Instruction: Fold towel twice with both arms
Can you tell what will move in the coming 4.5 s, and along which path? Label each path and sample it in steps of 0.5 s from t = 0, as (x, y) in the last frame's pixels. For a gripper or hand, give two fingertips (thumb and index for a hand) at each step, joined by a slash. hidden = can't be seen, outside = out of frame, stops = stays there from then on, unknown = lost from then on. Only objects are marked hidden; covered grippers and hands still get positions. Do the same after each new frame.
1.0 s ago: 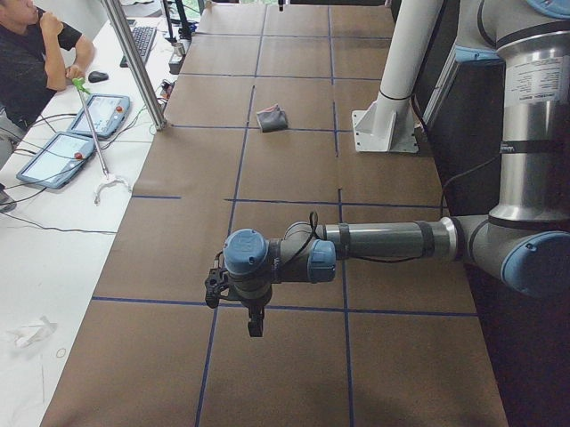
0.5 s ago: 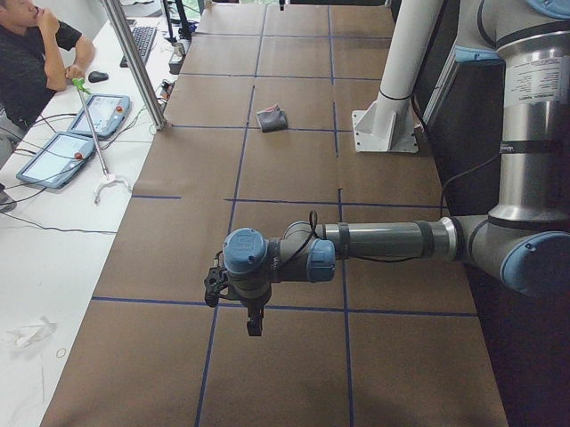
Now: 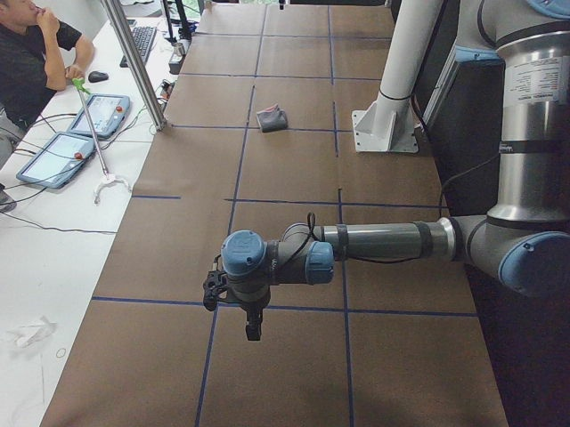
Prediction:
reacher tool with green handle: (96, 141) (96, 141) (96, 141) (96, 141) (83, 115) (60, 69) (85, 58) (154, 79) (140, 77) (120, 72)
hand on the left: (37, 15)/(37, 9) (37, 16)/(36, 8) (37, 17)/(36, 7) (63, 57)/(66, 56) (67, 75)/(73, 80) (54, 77)/(62, 82) (63, 76)/(71, 82) (93, 73)/(99, 80) (76, 77)/(81, 83) (60, 79)/(63, 85)
hand on the right: (68, 74)/(72, 79) (68, 74)/(72, 79) (68, 74)/(72, 79) (68, 74)/(73, 80) (65, 75)/(69, 81) (59, 75)/(63, 81) (57, 73)/(60, 79) (58, 69)/(62, 75) (60, 70)/(65, 78) (61, 71)/(67, 81)
robot's left gripper: (257, 334)/(260, 300) (258, 339)/(261, 305) (258, 340)/(260, 306) (252, 341)/(256, 307) (248, 340)/(252, 306) (245, 337)/(250, 303) stops

